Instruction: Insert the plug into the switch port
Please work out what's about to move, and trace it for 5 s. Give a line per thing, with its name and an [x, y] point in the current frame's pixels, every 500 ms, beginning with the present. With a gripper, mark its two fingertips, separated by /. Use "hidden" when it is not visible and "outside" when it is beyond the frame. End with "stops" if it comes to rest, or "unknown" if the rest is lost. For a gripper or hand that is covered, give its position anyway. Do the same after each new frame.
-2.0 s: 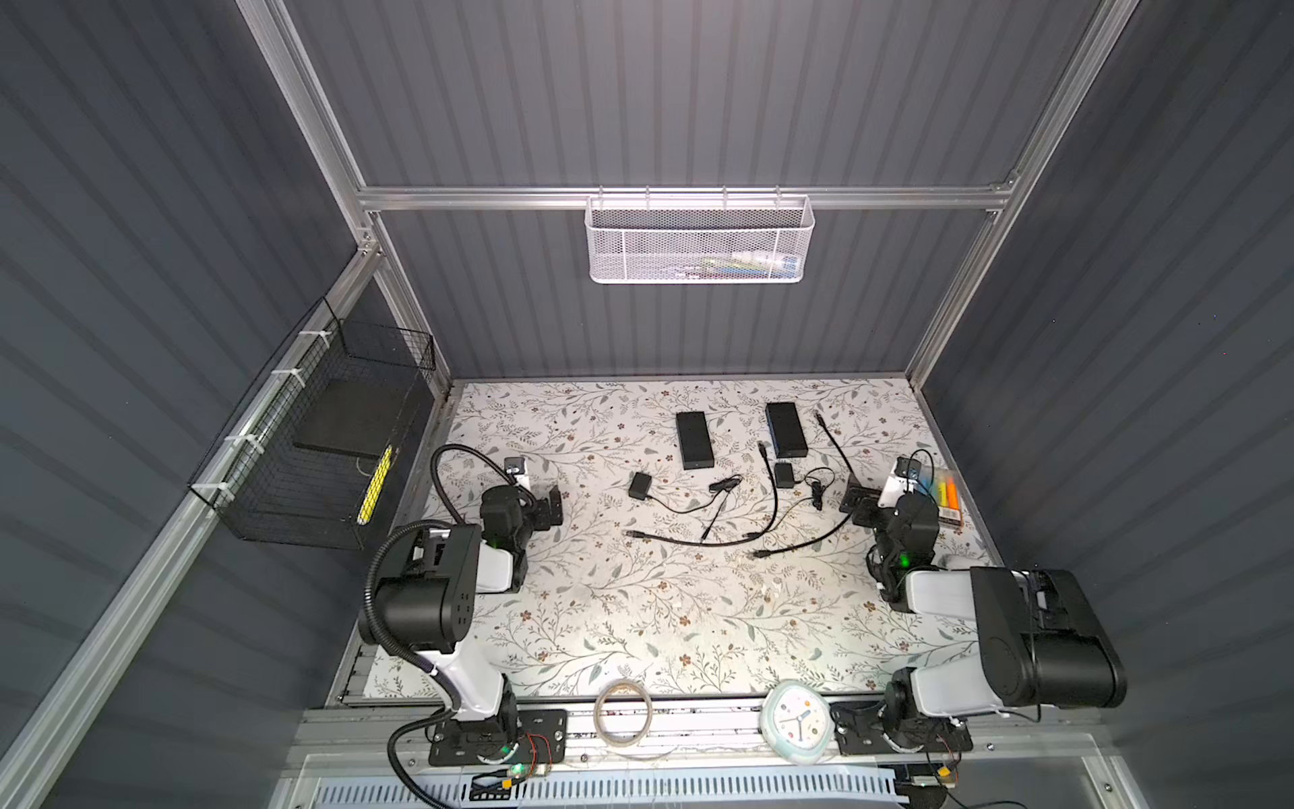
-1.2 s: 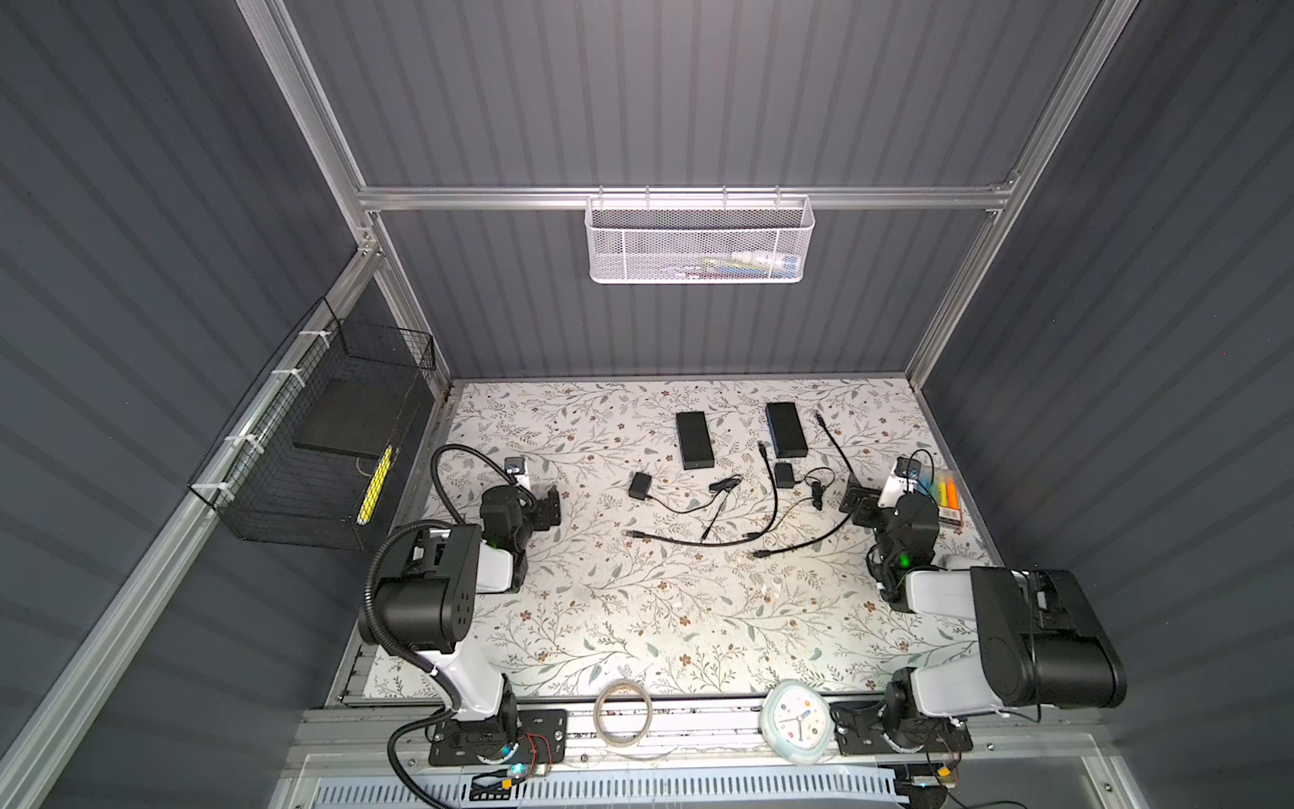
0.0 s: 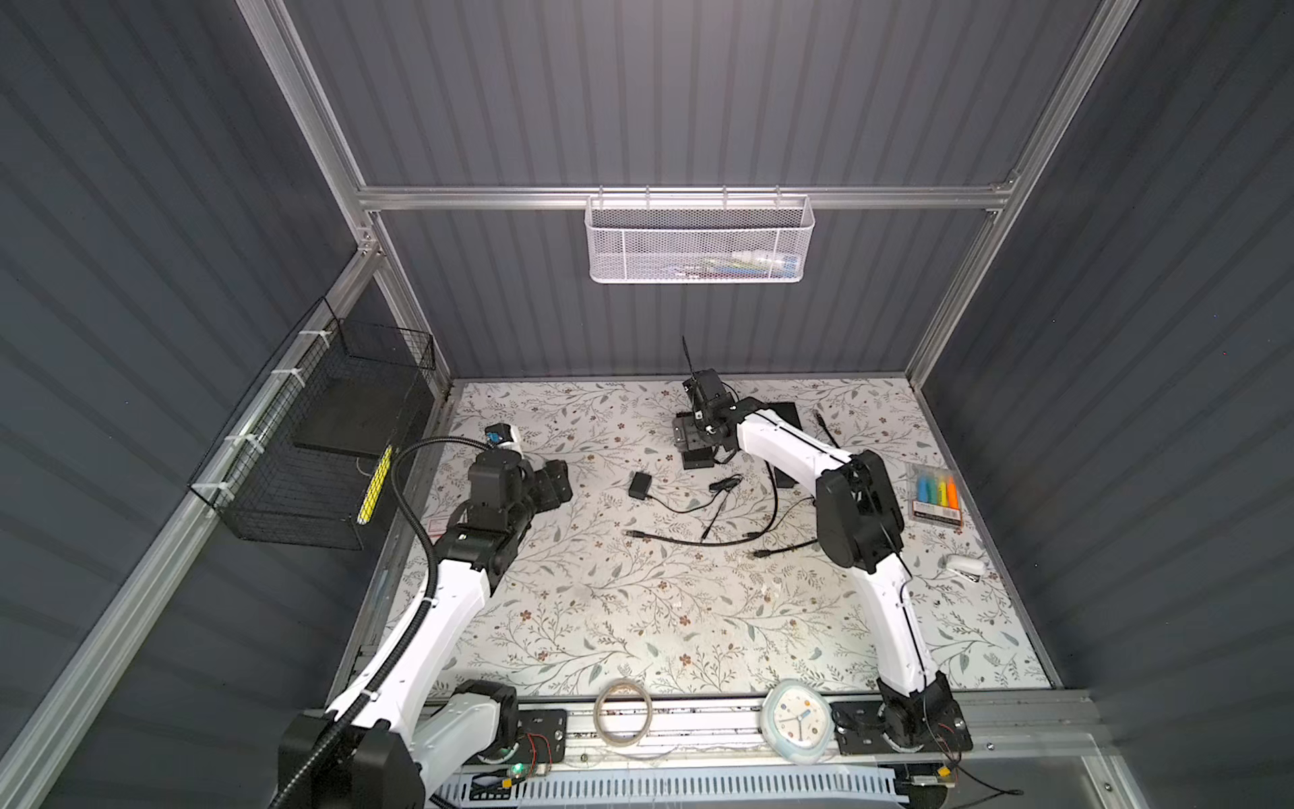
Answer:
black network switch: [693, 439] [692, 443] [676, 444] [641, 447] [595, 522] [617, 526] [639, 516] stops
robot's left gripper: [522, 478]/[563, 465] [524, 501]/[564, 489] [525, 502]/[565, 491] [494, 489]/[537, 473] [456, 497]/[501, 473] [473, 491]/[512, 470] [510, 487]/[544, 471] [564, 478]/[598, 469] [605, 503]/[640, 499] [587, 494]/[624, 492] [581, 506]/[620, 506]
robot's right gripper: [681, 436]/[723, 428] [675, 449]/[712, 442] [681, 454]/[709, 450] [634, 461]/[664, 452] [591, 559]/[620, 545] [608, 543]/[637, 533] [632, 523]/[662, 515] [664, 521]/[704, 505] [743, 524]/[774, 498] [741, 514]/[749, 478] [736, 526]/[733, 492]

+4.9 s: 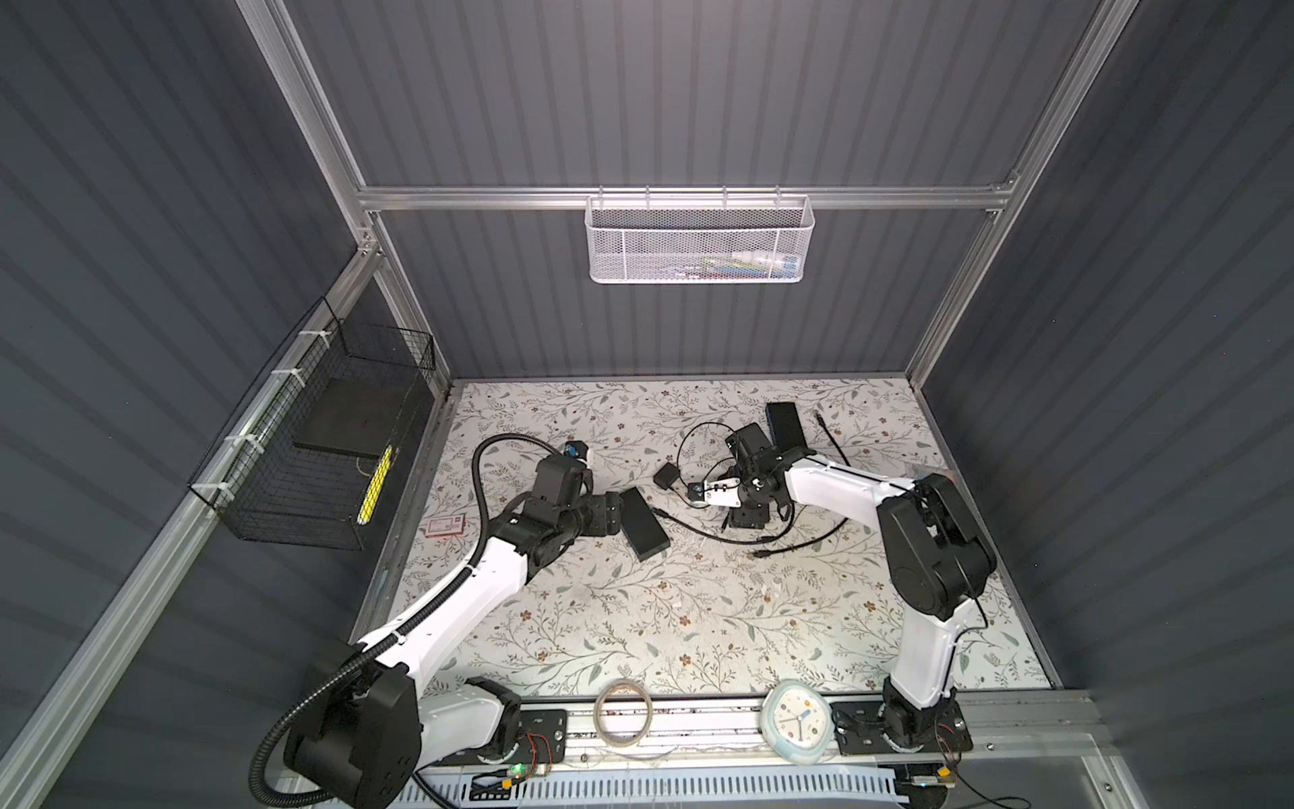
robot's left gripper: [581, 504]/[620, 504] [578, 506]/[617, 506] [576, 509]/[615, 509] [576, 509]/[614, 508] [577, 509]/[615, 509] [576, 508]/[615, 508] [575, 508]/[613, 507] [574, 507]/[613, 506] [588, 496]/[626, 498] [667, 496]/[700, 507] [698, 479]/[724, 489]
robot's right gripper: [736, 522]/[735, 489] [725, 518]/[722, 489] [726, 515]/[726, 511] [723, 520]/[723, 513] [726, 531]/[723, 512] [718, 523]/[715, 509] [712, 529]/[710, 519] [709, 518]/[709, 516] [704, 451]/[705, 450] stops

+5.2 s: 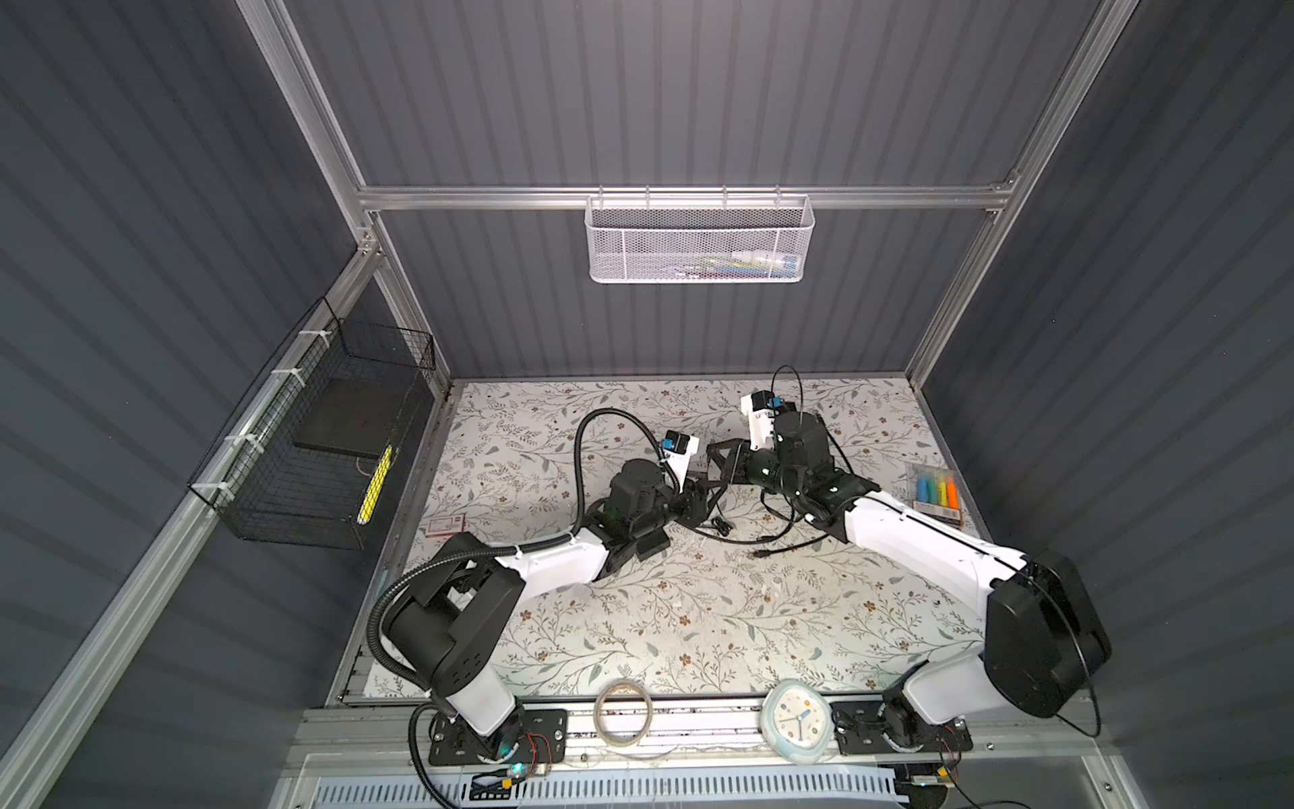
robot's left gripper: [708, 476]/[726, 484] [723, 483]/[724, 484] [726, 485]/[726, 485] [728, 490]/[728, 490] [729, 491]/[729, 491] [712, 478]/[727, 487] [610, 459]/[636, 459] [596, 475]/[620, 469] [608, 485]/[629, 480] stops
robot's right gripper: [709, 449]/[711, 449] [717, 448]/[719, 448] [719, 459]/[731, 457] [703, 472]/[714, 469] [703, 470]/[707, 469] [718, 461]/[720, 460] [698, 518]/[700, 518] [676, 578]/[677, 577] [667, 577]/[668, 576] stops

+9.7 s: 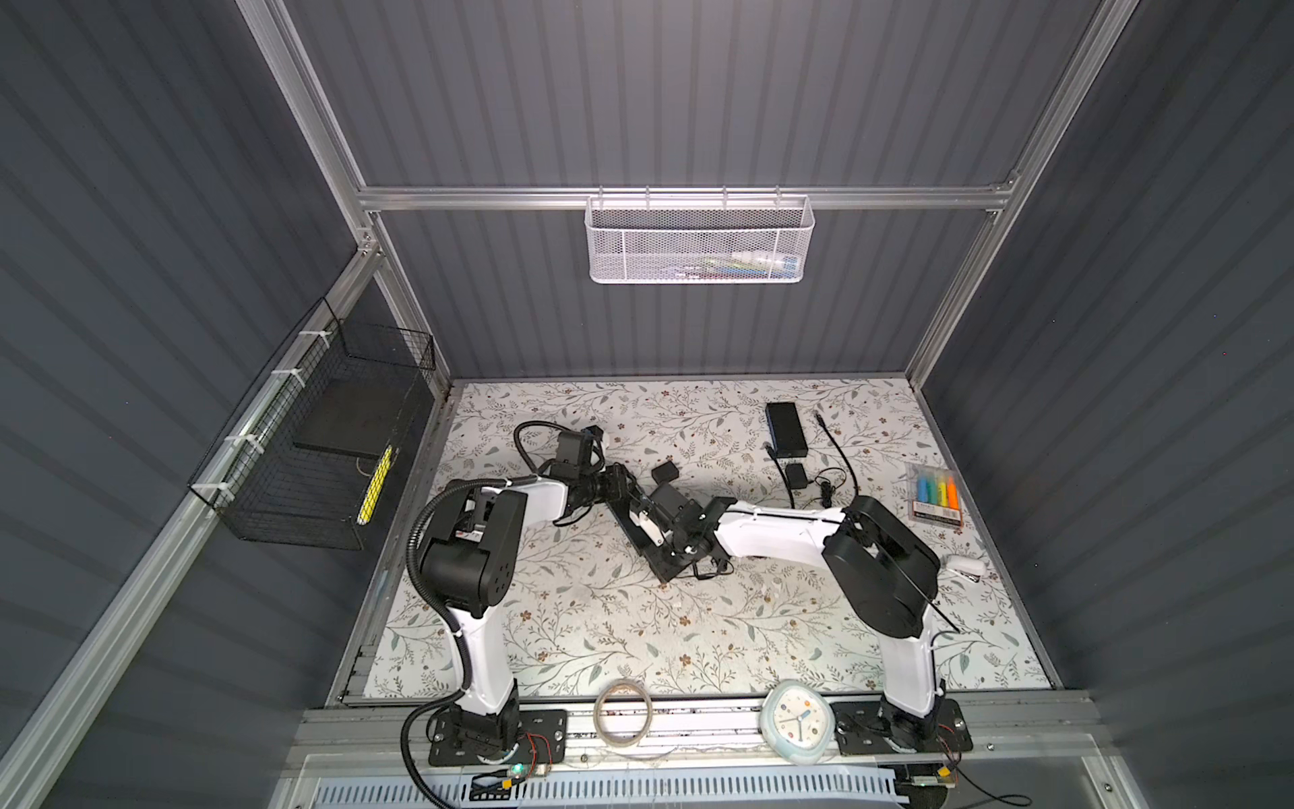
robot's left gripper: [615, 485]/[635, 481] [615, 485]/[635, 481] [618, 487]/[638, 483] [619, 487]/[638, 483] [619, 487]/[638, 483] [619, 487]/[638, 483] [619, 487]/[638, 483] [619, 487]/[639, 483] [620, 486]/[639, 483] [606, 437]/[629, 436] [596, 450]/[620, 449]
robot's right gripper: [658, 564]/[660, 563] [674, 565]/[676, 564] [665, 561]/[667, 560] [662, 561]/[664, 560] [659, 561]/[661, 560] [661, 560]/[663, 559] [662, 557]/[664, 556] [662, 556]/[663, 555] [671, 571]/[680, 563] [714, 589]/[721, 569] [714, 581]/[716, 572]

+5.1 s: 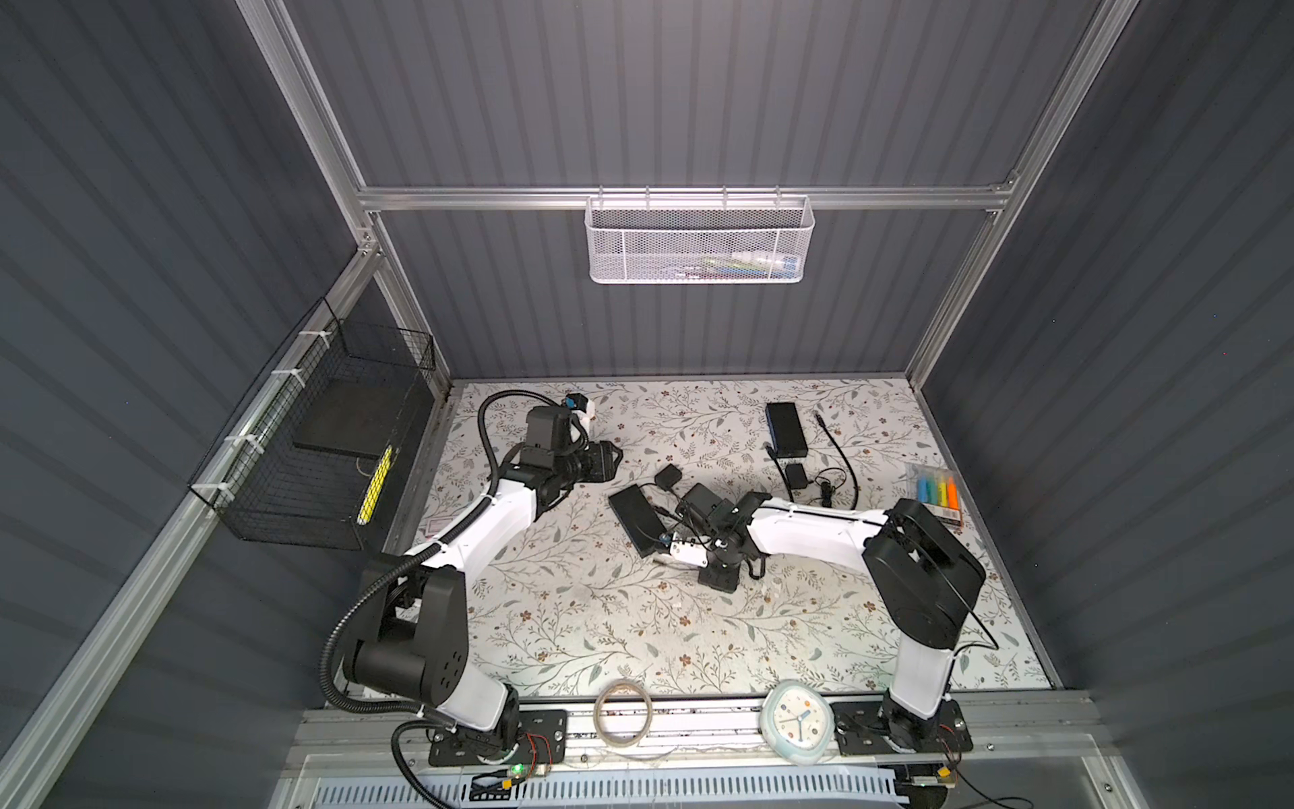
robot's left gripper: [595, 454]/[619, 453] [593, 476]/[618, 475] [637, 481]/[654, 480] [658, 487]/[666, 487] [659, 485]/[663, 485] [661, 483]/[662, 483] [663, 485]/[664, 485] [665, 484]/[665, 485] [665, 485]/[665, 485] [644, 479]/[657, 480] [655, 486]/[664, 488]
robot's right gripper: [712, 575]/[712, 574] [712, 536]/[713, 535] [705, 536]/[706, 535] [703, 535]/[703, 534] [704, 536]/[704, 535] [702, 537]/[707, 530] [689, 521]/[697, 509] [663, 509]/[670, 498] [663, 505]/[666, 501] [669, 513]/[671, 510] [673, 523]/[674, 520]

